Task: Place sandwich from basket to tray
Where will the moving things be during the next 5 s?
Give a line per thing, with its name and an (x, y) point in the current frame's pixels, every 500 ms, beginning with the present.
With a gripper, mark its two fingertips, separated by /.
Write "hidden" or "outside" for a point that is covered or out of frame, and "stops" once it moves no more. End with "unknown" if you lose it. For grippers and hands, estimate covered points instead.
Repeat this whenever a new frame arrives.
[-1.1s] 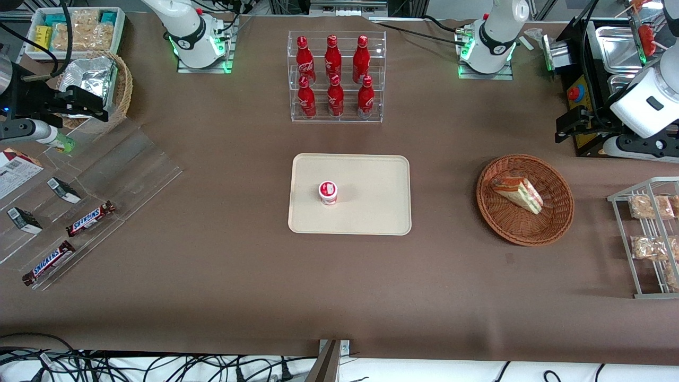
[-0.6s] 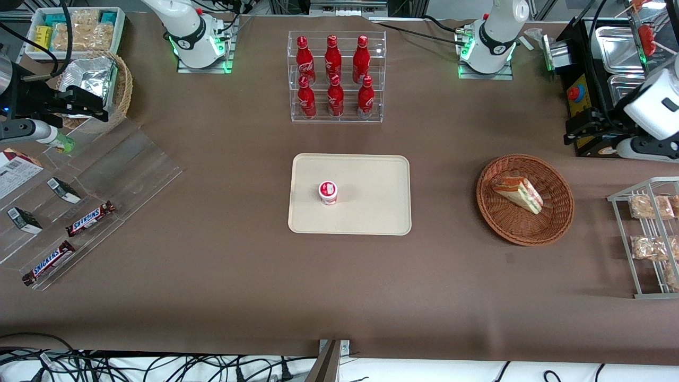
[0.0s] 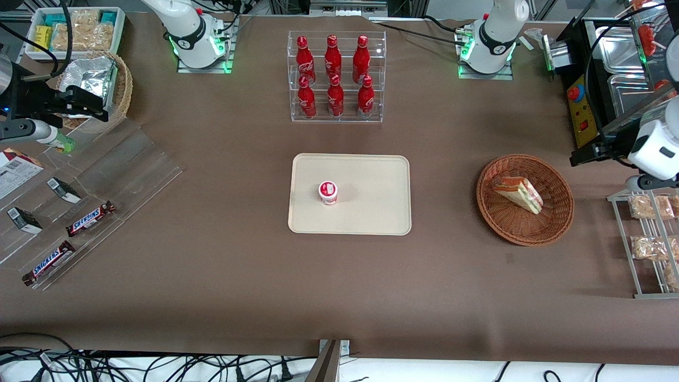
wrapped triangular sandwich: (519, 194) (519, 194) (519, 194) (519, 194) (519, 194) (522, 194) (533, 193) (511, 188) (472, 182) (432, 177) (408, 182)
gripper: (573, 162)/(611, 156) (548, 184)/(577, 166) (529, 193)/(548, 171) (519, 200)/(534, 178) (511, 200)/(526, 179) (513, 198)/(523, 184) (530, 193)/(535, 186) (545, 180)/(550, 176) (499, 170)/(507, 168) (430, 160)/(437, 161) (385, 172)/(391, 172)

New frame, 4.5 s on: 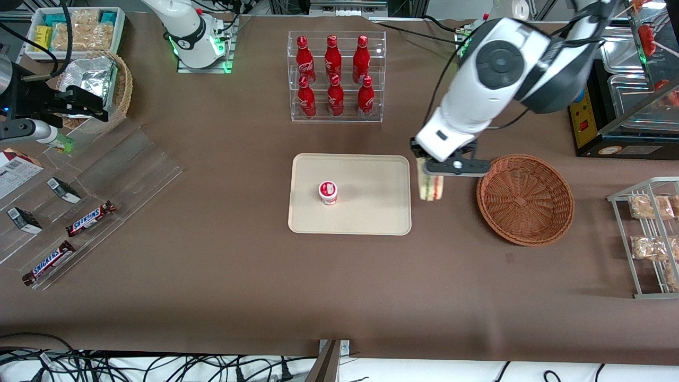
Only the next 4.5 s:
wrapped triangular sandwich: (430, 176) (407, 183) (384, 189) (377, 191) stops
gripper: (425, 161)/(433, 161) (383, 173)/(389, 173) (375, 181)/(381, 181) (374, 183)/(379, 183) (366, 189)/(389, 187) (405, 197)/(439, 186) (453, 178)/(491, 165) (520, 158)/(561, 150) (557, 153)/(599, 148) (573, 137)/(618, 137)

